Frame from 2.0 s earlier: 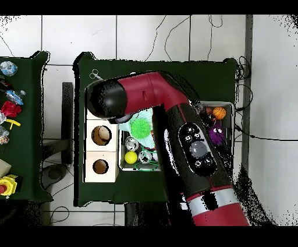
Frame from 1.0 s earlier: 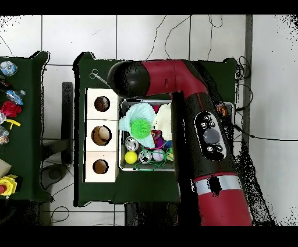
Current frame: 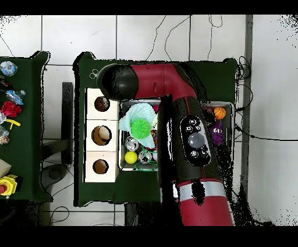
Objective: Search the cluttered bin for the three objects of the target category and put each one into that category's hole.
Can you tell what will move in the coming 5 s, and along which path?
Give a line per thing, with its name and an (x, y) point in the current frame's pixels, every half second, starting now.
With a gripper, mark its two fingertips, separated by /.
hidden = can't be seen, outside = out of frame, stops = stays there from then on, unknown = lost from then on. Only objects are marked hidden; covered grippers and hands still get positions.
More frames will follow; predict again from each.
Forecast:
gripper: (129, 76)/(129, 76) (119, 83)/(119, 83) (114, 96)/(114, 96) (118, 98)/(118, 98) (115, 94)/(116, 94) (107, 100)/(107, 100) (104, 105)/(104, 105) (108, 102)/(110, 101) (104, 103)/(114, 100) (104, 104)/(113, 102) (101, 105)/(112, 103)

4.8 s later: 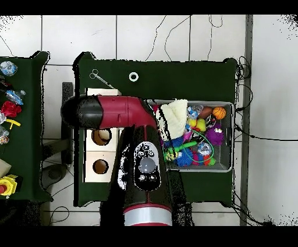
gripper: (102, 106)/(112, 104) (100, 104)/(111, 101) (104, 102)/(107, 102) (107, 99)/(107, 99) (107, 101)/(107, 101) (108, 104)/(108, 104) (107, 102)/(107, 102) (108, 104)/(108, 104) (107, 106)/(107, 106) (105, 107)/(105, 107) (97, 113)/(97, 113)

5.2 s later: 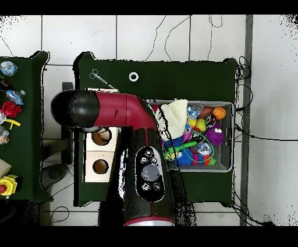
gripper: (96, 111)/(96, 111) (140, 99)/(140, 99) (188, 102)/(188, 102) (193, 109)/(193, 109) (181, 107)/(182, 107) (176, 104)/(185, 101) (173, 102)/(182, 98) (173, 106)/(181, 101) (174, 112)/(182, 108) (171, 120)/(179, 116) (174, 122)/(174, 122)

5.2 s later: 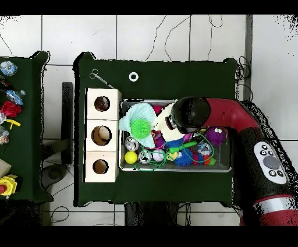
cream knitted cloth: (171, 120) (181, 119) (201, 120) (214, 126) (213, 127) stops
gripper: (176, 120)/(176, 120) (188, 116)/(188, 116) (210, 117)/(210, 117) (231, 121)/(232, 120) (227, 118)/(237, 113) (218, 113)/(228, 108) (192, 113)/(202, 107) (158, 103)/(167, 96) (145, 100)/(154, 93) (149, 104)/(157, 97) (155, 106)/(164, 100)

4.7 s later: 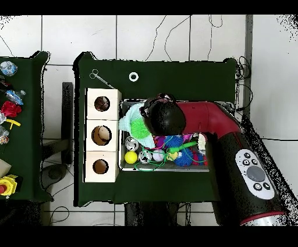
light blue cloth: (139, 123) (139, 123) (139, 123) (139, 123) (139, 123) (139, 123) (139, 123) (139, 123) (139, 123) (142, 123) (152, 124)
green spiky ball: (141, 128) (141, 128) (141, 128) (141, 128) (141, 128) (141, 128) (141, 128) (141, 128) (141, 128) (141, 127) (144, 122)
gripper: (151, 105)/(159, 98) (158, 107)/(166, 101) (160, 110)/(168, 105) (160, 116)/(169, 111) (159, 128)/(167, 123) (153, 137)/(161, 132) (149, 144)/(156, 138) (148, 149)/(155, 144) (153, 147)/(153, 147) (164, 139)/(164, 139) (178, 139)/(178, 139)

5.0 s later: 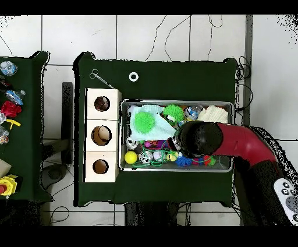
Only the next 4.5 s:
light blue cloth: (152, 124) (162, 126) (178, 124) (199, 119) (208, 121) (203, 118) (189, 110) (175, 106) (172, 106) (180, 106)
green spiky ball: (144, 122) (145, 122) (145, 123) (144, 130) (148, 134) stops
gripper: (177, 139)/(177, 139) (193, 138)/(193, 138) (219, 135)/(219, 135) (238, 129)/(238, 129) (251, 122)/(251, 122) (229, 114)/(229, 114) (190, 93)/(190, 93) (179, 90)/(179, 90) (186, 96)/(186, 96) (206, 104)/(206, 104)

